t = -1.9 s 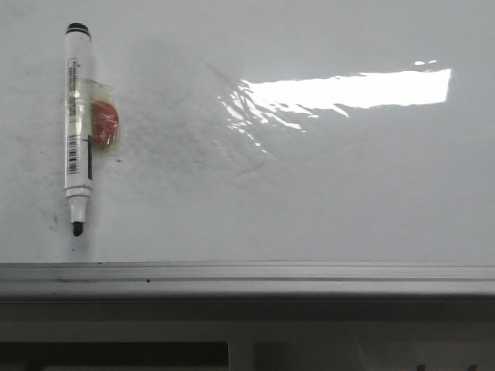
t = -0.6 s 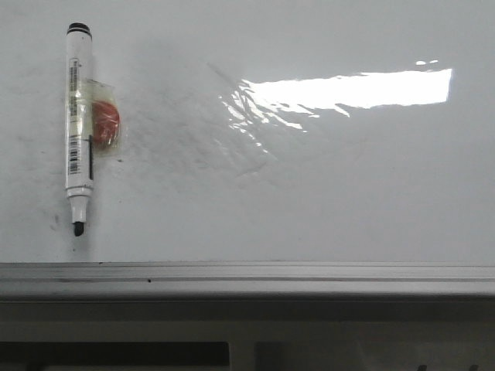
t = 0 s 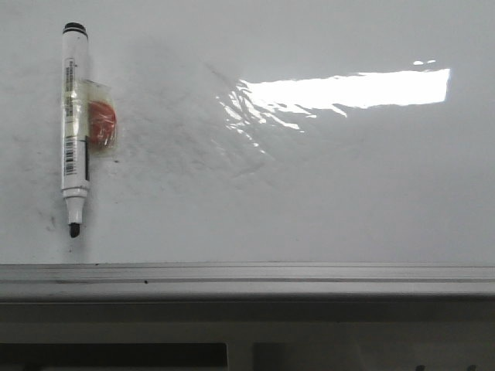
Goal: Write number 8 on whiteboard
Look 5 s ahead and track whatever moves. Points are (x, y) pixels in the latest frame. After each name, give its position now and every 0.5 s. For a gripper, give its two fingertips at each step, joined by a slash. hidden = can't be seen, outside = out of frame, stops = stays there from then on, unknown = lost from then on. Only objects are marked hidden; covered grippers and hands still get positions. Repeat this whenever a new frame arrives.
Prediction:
white marker with taped red magnet: (85, 125) (85, 125) (85, 125) (85, 125) (89, 124) (99, 121) (125, 125) (181, 121) (185, 126) (189, 130) hidden
left gripper: outside outside outside outside (47, 116)/(23, 134) (100, 159)/(80, 162) (123, 178)/(107, 169) (156, 199)/(143, 164) (156, 209)/(138, 162) (156, 218)/(133, 160) outside
right gripper: outside outside outside outside outside outside outside (333, 42)/(347, 11) (263, 77)/(288, 58) (192, 112)/(228, 106) outside

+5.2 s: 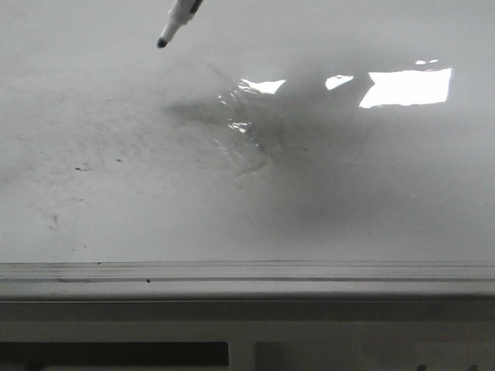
white marker with taped red magnet: hidden (268, 19) hidden hidden (181, 30) (156, 78) (138, 101) (108, 128) (80, 141) (83, 141) (86, 141)
left gripper: outside outside outside outside (120, 115)/(81, 71) (175, 160)/(136, 110) (152, 169)/(124, 139) (119, 176)/(101, 168) (94, 174)/(77, 176) (95, 154)/(57, 169) outside
right gripper: outside outside outside outside outside (158, 34)/(201, 36) (184, 23)/(218, 16) (212, 8)/(238, 0) (220, 0)/(247, 0) outside outside

